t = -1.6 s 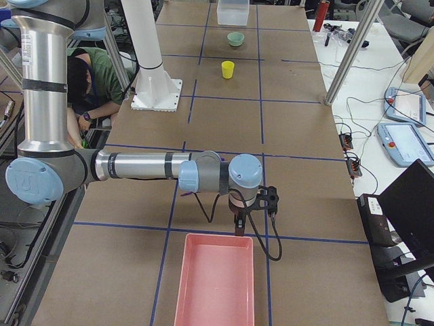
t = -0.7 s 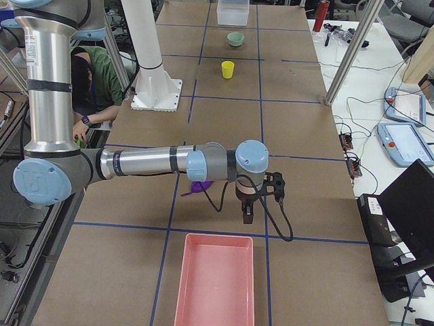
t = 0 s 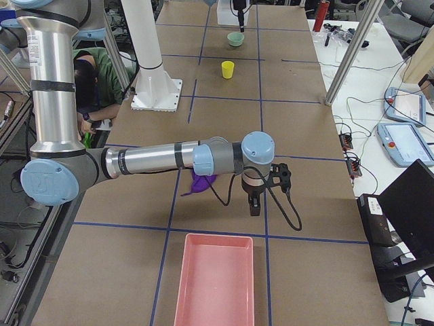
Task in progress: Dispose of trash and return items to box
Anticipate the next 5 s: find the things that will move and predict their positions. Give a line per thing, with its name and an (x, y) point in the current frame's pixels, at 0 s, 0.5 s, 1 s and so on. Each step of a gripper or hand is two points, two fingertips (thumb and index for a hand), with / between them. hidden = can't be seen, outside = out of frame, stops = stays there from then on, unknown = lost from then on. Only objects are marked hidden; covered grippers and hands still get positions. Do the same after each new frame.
yellow cup: (228, 70) (228, 70) (228, 70) (228, 70) (228, 70) (234, 61) (245, 45) (256, 26) (263, 15) (266, 9) (269, 3)
hand on the left: (81, 134)/(79, 139) (85, 129)/(85, 134) (88, 123)/(90, 128) (92, 118)/(96, 122) (93, 118)/(97, 123) (94, 116)/(99, 122) outside outside outside outside outside
robot's left gripper: (242, 30)/(242, 35) (235, 50)/(235, 56) (230, 58)/(230, 65) (227, 63)/(227, 70) (227, 66)/(227, 69) (232, 62)/(232, 62) (244, 44)/(244, 44) (257, 24)/(257, 24) (265, 8)/(265, 9) (269, 2)/(269, 2) outside
robot's right gripper: (251, 189)/(254, 212) (251, 187)/(254, 210) (252, 185)/(254, 209) (253, 184)/(255, 208) (253, 183)/(256, 207) (253, 179)/(255, 202) (249, 155)/(248, 176) (234, 147)/(232, 164) (221, 146)/(217, 161) (211, 149)/(207, 163) (208, 157)/(205, 168)

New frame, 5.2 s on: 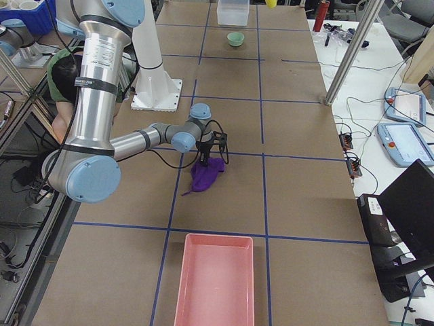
yellow cup: (271, 1) hidden hidden hidden (237, 0) (234, 5) (232, 10) (232, 12) (231, 15) stops
purple cloth: (205, 174) (209, 170) (214, 163) (219, 156) (224, 149) (225, 155) (226, 161) (225, 164) (224, 167) (223, 182) (223, 207)
robot's left gripper: outside outside outside outside outside (233, 2)/(233, 2) (232, 11)/(232, 11) (233, 13)/(232, 14) (237, 9)/(234, 13) (247, 1)/(243, 6) (247, 8)/(245, 13)
robot's right gripper: (208, 159)/(206, 168) (209, 159)/(209, 160) (216, 144)/(216, 145) (222, 138)/(222, 140) (222, 137)/(222, 138) (222, 142)/(222, 143) (222, 148)/(222, 149) (221, 149)/(221, 151) (221, 151)/(221, 152) (219, 162)/(219, 164) (218, 187)/(218, 188)

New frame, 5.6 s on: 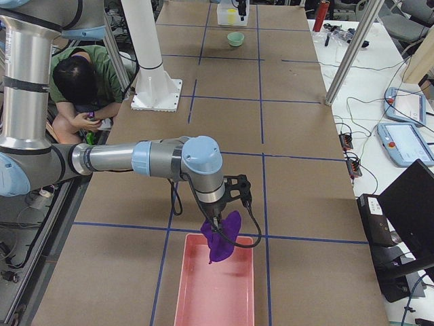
pale green bowl: (235, 39) (235, 39) (235, 39) (235, 39) (236, 39) (234, 34) (235, 26) (238, 10) (238, 0) (235, 2) (233, 5)
purple cloth: (222, 236) (225, 255) (228, 273) (230, 286) stops
hand on the left: (90, 114)/(100, 122) (91, 123)/(98, 130) (91, 132)/(97, 139) (90, 139)/(95, 146) (86, 142)/(91, 148) (83, 142)/(85, 148) (80, 142)/(79, 147) (80, 142)/(78, 147) (80, 141)/(78, 146) (79, 140)/(76, 146) (73, 139)/(70, 144)
robot's left gripper: (245, 19)/(242, 24) (243, 23)/(241, 28) (240, 29)/(238, 34) (237, 34)/(235, 39) (237, 39)/(236, 40) (233, 38)/(233, 38) (237, 27)/(237, 27) (244, 9)/(243, 9) outside outside outside
robot's right gripper: (218, 225)/(219, 228) (233, 259)/(233, 261) (232, 261)/(235, 277) (237, 242)/(241, 270) (240, 222)/(242, 250) (243, 200)/(242, 226) (239, 193)/(238, 217) (230, 199)/(230, 222) stops

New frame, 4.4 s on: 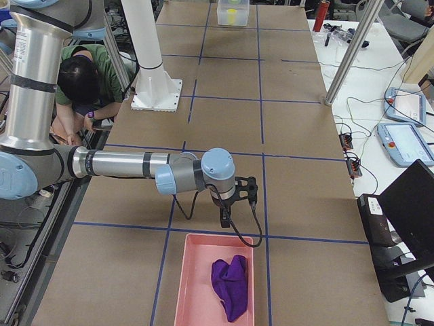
hand on the left: (81, 141)/(77, 146) (75, 139)/(72, 145) (71, 138)/(68, 144) (71, 138)/(67, 144) (70, 138)/(67, 144) (68, 137)/(66, 144) (66, 137)/(63, 143) (64, 136)/(62, 143) (67, 137)/(65, 145) (69, 138)/(68, 146) (71, 137)/(70, 145)
robot's right gripper: (227, 200)/(227, 223) (228, 200)/(228, 223) (228, 199)/(228, 223) (228, 200)/(228, 223) (228, 200)/(228, 223) (228, 200)/(228, 223) (227, 202)/(227, 225) (226, 206)/(226, 230) (228, 202)/(228, 226) (237, 198)/(237, 222) (240, 198)/(241, 222)

